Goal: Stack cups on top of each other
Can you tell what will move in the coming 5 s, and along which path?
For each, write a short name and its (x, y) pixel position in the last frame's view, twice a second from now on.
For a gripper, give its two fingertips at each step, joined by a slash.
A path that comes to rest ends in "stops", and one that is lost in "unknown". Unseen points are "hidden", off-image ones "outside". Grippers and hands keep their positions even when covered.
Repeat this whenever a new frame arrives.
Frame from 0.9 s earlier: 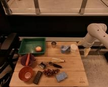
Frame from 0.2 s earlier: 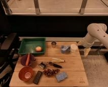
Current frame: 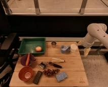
white paper cup: (74, 48) (74, 48) (74, 48) (74, 48) (74, 48) (74, 48) (74, 48) (74, 48) (74, 48) (73, 47) (70, 44)
robot's right gripper: (85, 56)/(77, 46) (85, 56)/(77, 46) (85, 56)/(77, 46) (85, 56)/(77, 46) (84, 56)/(76, 46) (78, 55)/(71, 45) (76, 54)/(70, 45) (78, 54)/(72, 45) (79, 55)/(74, 46) (77, 53)/(75, 49) (76, 50)/(76, 49)

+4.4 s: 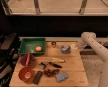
white paper cup: (74, 48) (71, 45) (68, 41) (65, 38) (61, 38) (57, 39) (56, 39) (55, 39) (54, 39) (54, 39) (54, 40)
robot's right gripper: (77, 53)/(75, 48) (76, 50)/(76, 50) (75, 45)/(75, 44) (68, 41)/(67, 41) (60, 42)/(59, 41) (60, 42)/(59, 41) (59, 41)/(58, 40) (59, 41)/(58, 41) (58, 40)/(57, 40) (57, 41)/(57, 41) (57, 42)/(57, 41)

